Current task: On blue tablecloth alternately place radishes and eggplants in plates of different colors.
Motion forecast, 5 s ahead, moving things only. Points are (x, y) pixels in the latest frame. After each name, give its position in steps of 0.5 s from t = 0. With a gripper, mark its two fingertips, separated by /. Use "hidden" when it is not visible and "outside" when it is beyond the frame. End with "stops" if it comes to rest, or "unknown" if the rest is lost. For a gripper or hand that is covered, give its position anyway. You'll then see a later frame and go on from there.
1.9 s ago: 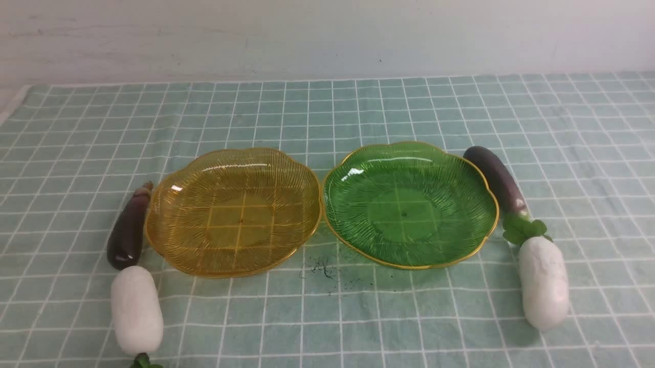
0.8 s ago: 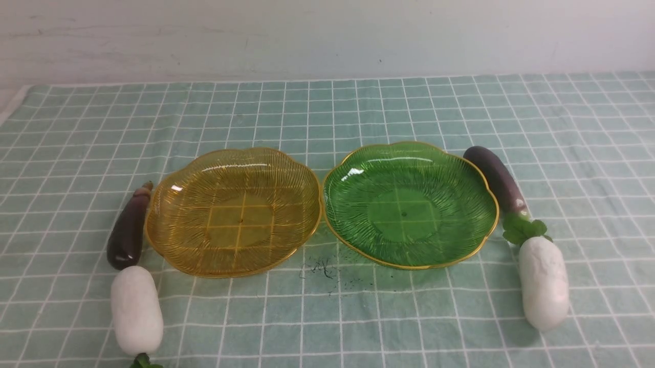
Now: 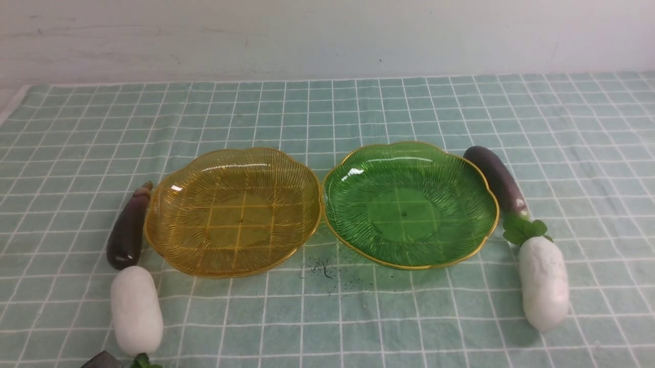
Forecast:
white radish with green leaves: (542, 280) (542, 280) (542, 280) (542, 280) (542, 280) (551, 286) (583, 239) (503, 203) (443, 204) (421, 204) (405, 202)
robot's left gripper: (110, 363)/(110, 363) (129, 329)/(129, 329) (190, 367)/(190, 367) outside outside stops
robot's right gripper: outside outside (571, 278)/(576, 278) (564, 257)/(578, 257) (533, 261)/(579, 264) (525, 279)/(568, 281) (579, 247)/(622, 243) (471, 199)/(503, 193) (437, 195)/(467, 186) (442, 178)/(478, 164) (497, 168)/(539, 153)

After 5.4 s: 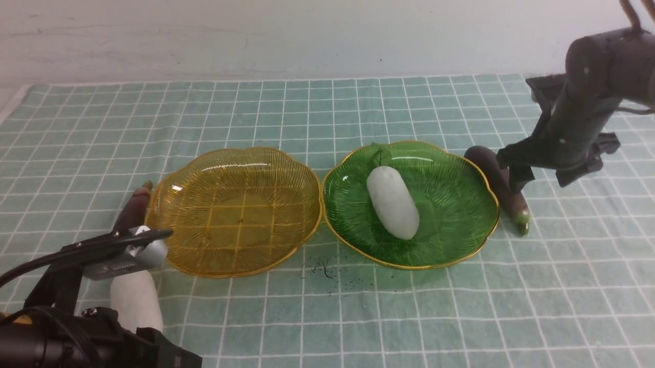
purple eggplant with green stem: (498, 185) (505, 183) (516, 149) (422, 127) (258, 166) (245, 166) (254, 185) (249, 202) stops
white radish with green leaves: (137, 313) (137, 313) (137, 313) (137, 313) (137, 313) (137, 313) (137, 313) (137, 313) (140, 312) (160, 291) (204, 241)
robot's left gripper: outside outside outside (160, 342)/(176, 340) (78, 315)/(98, 311) (76, 319)/(96, 315) (73, 320)/(99, 314) (84, 318)/(130, 309) (120, 319)/(159, 311) (109, 327)/(149, 321) (98, 274)/(141, 267)
robot's right gripper: (518, 199)/(557, 193) (521, 222)/(548, 216) (563, 188)/(580, 184) (393, 182)/(407, 179) (289, 226)/(301, 218) (280, 216)/(292, 208) (283, 224)/(315, 201) (308, 107)/(326, 93) (429, 80)/(429, 80) (483, 199)/(483, 199) (498, 193)/(498, 193)

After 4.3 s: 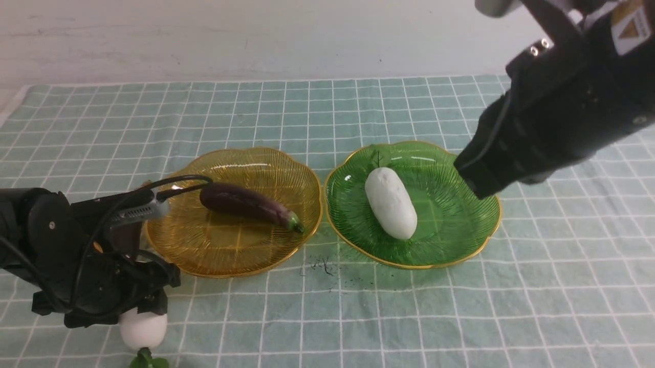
white radish with green leaves: (142, 311) (186, 261) (230, 212) (355, 191) (354, 214) stops
dark eggplant with brownish stem: (129, 228) (134, 228) (138, 229) (138, 229) (138, 229) (138, 229) (138, 229) (138, 229) (128, 227) (123, 225) (108, 205)
robot's left gripper: (123, 319)/(162, 311) (78, 315)/(122, 308) (210, 209)/(247, 206) (351, 173)/(384, 170) (358, 158)/(398, 154) outside (71, 229)/(78, 228) (90, 259)/(131, 254) (90, 265)/(130, 262) (83, 256)/(123, 256) (90, 259)/(118, 260)
robot's right gripper: (472, 173)/(472, 173) (493, 196)/(493, 196) (542, 173)/(542, 173) outside outside outside outside outside stops

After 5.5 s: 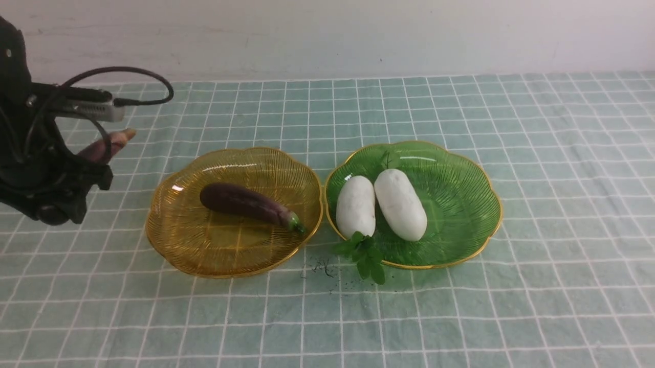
dark eggplant with brownish stem: (82, 175) (186, 194) (247, 225) (267, 236) stops
robot's left gripper: (53, 212)/(86, 216) (186, 224)/(210, 229) (182, 226)/(220, 234) (191, 211)/(208, 215) (199, 213)/(199, 213) (198, 216)/(198, 216) (197, 218)/(197, 218) (171, 158)/(171, 158) (92, 96)/(92, 96) (27, 224)/(27, 224) (20, 267)/(21, 267)

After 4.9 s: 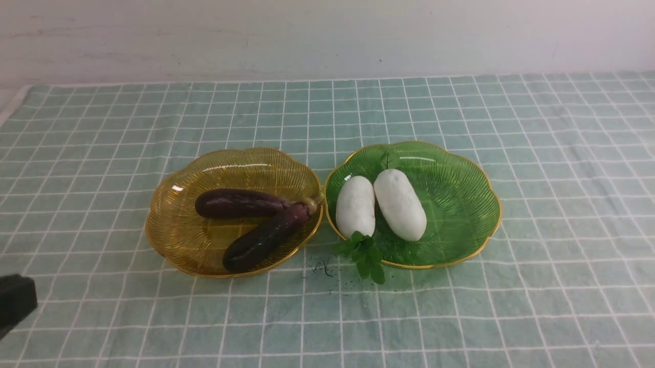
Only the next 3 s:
robot's left gripper: (25, 290)/(25, 290) (17, 233)/(17, 233) (34, 254)/(34, 254) (55, 364)/(55, 364) outside stops

